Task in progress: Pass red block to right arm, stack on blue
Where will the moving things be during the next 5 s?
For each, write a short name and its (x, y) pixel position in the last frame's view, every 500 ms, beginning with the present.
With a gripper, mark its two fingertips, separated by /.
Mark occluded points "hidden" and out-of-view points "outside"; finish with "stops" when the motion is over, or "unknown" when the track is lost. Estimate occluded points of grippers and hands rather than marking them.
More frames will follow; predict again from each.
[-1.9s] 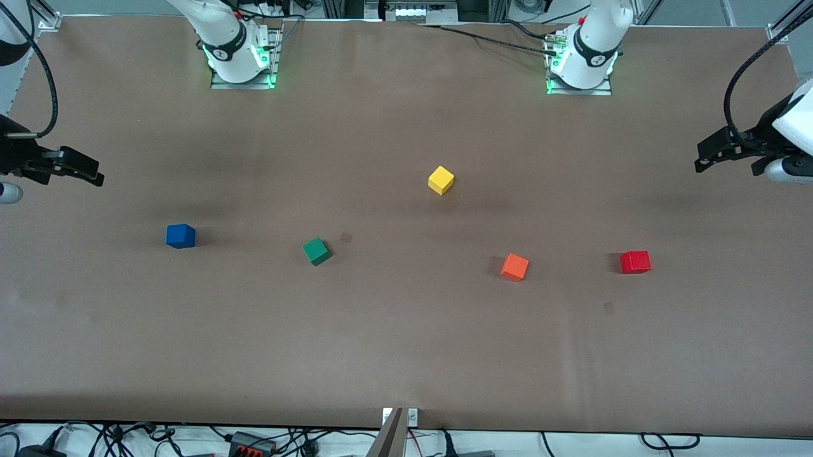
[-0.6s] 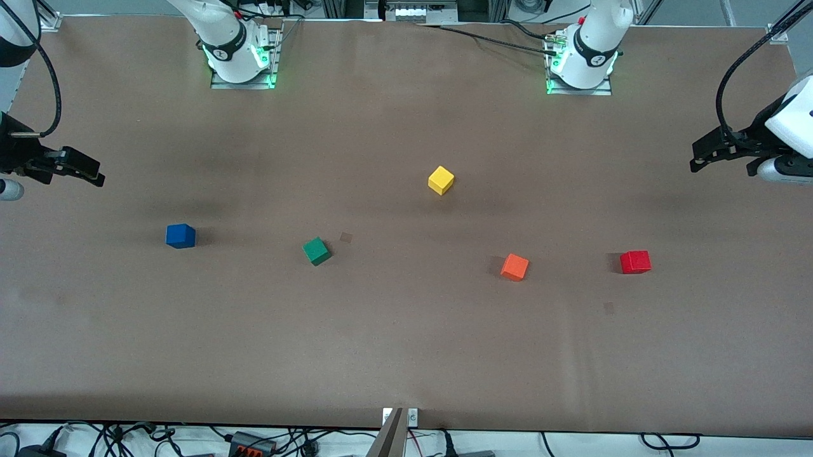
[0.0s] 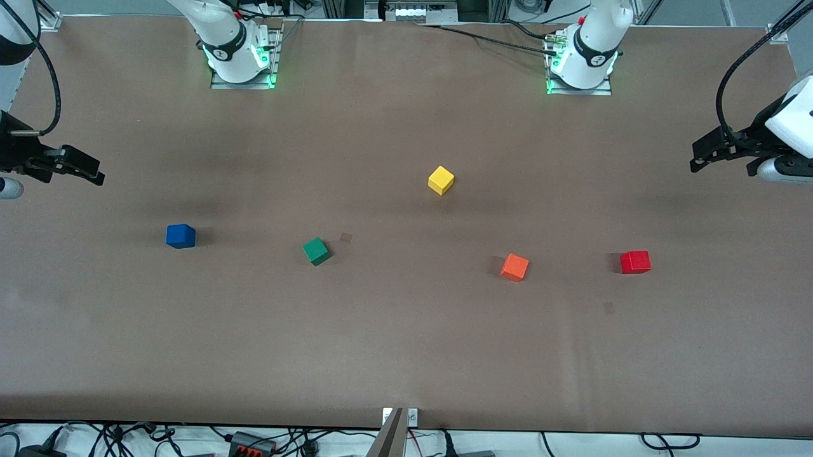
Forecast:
red block: (635, 261) (635, 261) (635, 261) (635, 261) (635, 261) (635, 261) (635, 261) (635, 261) (633, 253) (624, 235) (586, 213)
robot's left gripper: (693, 168)/(745, 172) (691, 181)/(742, 185) (666, 212)/(710, 215) (648, 255)/(686, 256) (630, 263)/(664, 264) (626, 263)/(660, 265) (621, 262)/(654, 264) (622, 263)/(641, 264) (624, 253)/(644, 258) (621, 222)/(638, 236) (575, 194)/(583, 217)
robot's right gripper: (52, 178)/(99, 181) (51, 178)/(99, 180) (53, 178)/(100, 180) (51, 178)/(99, 181) (50, 178)/(99, 181) (47, 180)/(97, 182) (50, 176)/(99, 178) (51, 174)/(101, 175) (68, 171)/(115, 171) (125, 180)/(167, 173) (180, 184)/(209, 173)

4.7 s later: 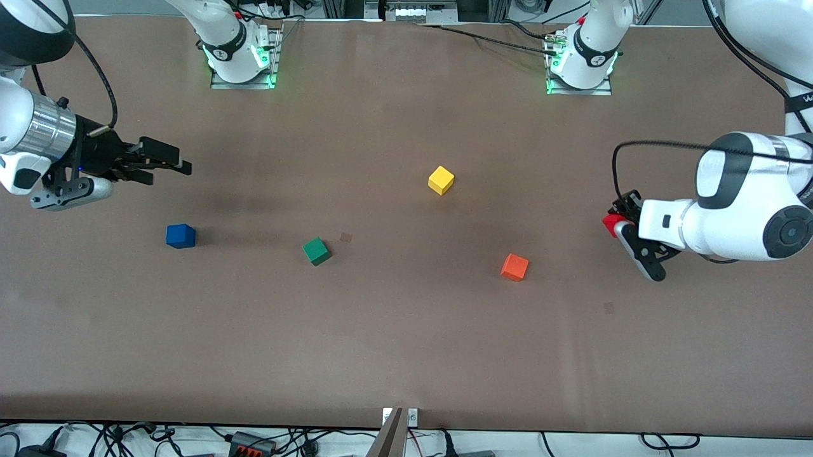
red block: (617, 225) (561, 204) (500, 188) (425, 187) (377, 183) (369, 182) stops
robot's left gripper: (612, 212)/(625, 230) (542, 179)/(544, 205) (497, 178)/(493, 207) (409, 178)/(411, 209) (357, 171)/(361, 200) stops
robot's right gripper: (151, 180)/(186, 171) (206, 189)/(228, 176) (236, 194)/(239, 183) (262, 198)/(253, 189) (287, 192)/(273, 182) (307, 193)/(297, 185) (350, 196)/(349, 189) (367, 195)/(369, 188) (369, 195)/(372, 187) (376, 192)/(379, 185) (378, 193)/(380, 186)

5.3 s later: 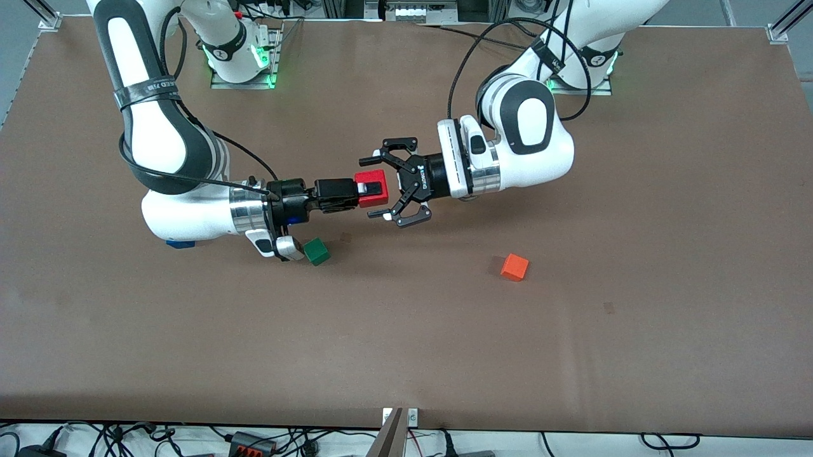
red block: (371, 188) (345, 204) (293, 215) (227, 224) (178, 230) (162, 237) (166, 235) stops
robot's left gripper: (359, 166)/(367, 213) (363, 168)/(371, 217) (395, 178)/(400, 227) (459, 174)/(452, 222) (494, 156)/(485, 201) (528, 146)/(534, 189) (599, 157)/(630, 190) (638, 150)/(687, 165) (668, 160)/(718, 161) (693, 158)/(750, 156) (689, 158)/(740, 156)
robot's right gripper: (378, 194)/(380, 187) (359, 205)/(363, 198) (307, 224)/(315, 219) (220, 228)/(234, 225) (168, 235)/(187, 232) (154, 242)/(175, 240) (158, 239)/(178, 238) stops

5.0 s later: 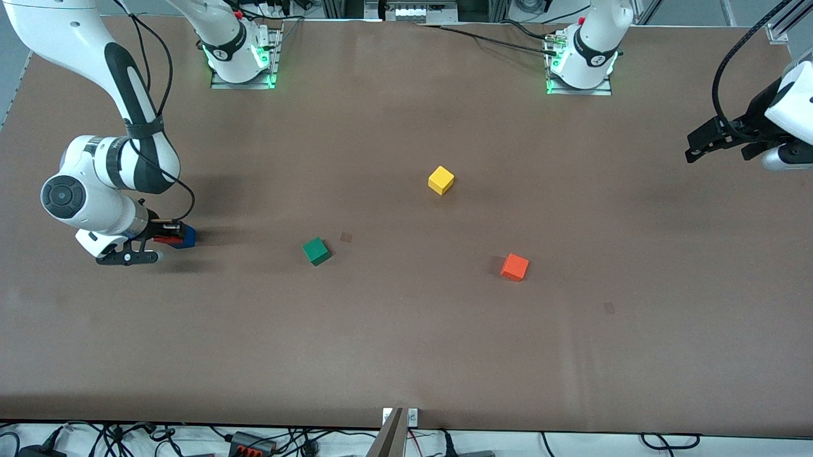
robot's right gripper: (158, 236)/(179, 235) (149, 236)/(184, 236) (122, 227)/(162, 227) (80, 219)/(128, 219) (38, 216)/(90, 218) (15, 183)/(69, 187) (15, 183)/(67, 187) (33, 170)/(83, 173) (39, 156)/(90, 159) stops

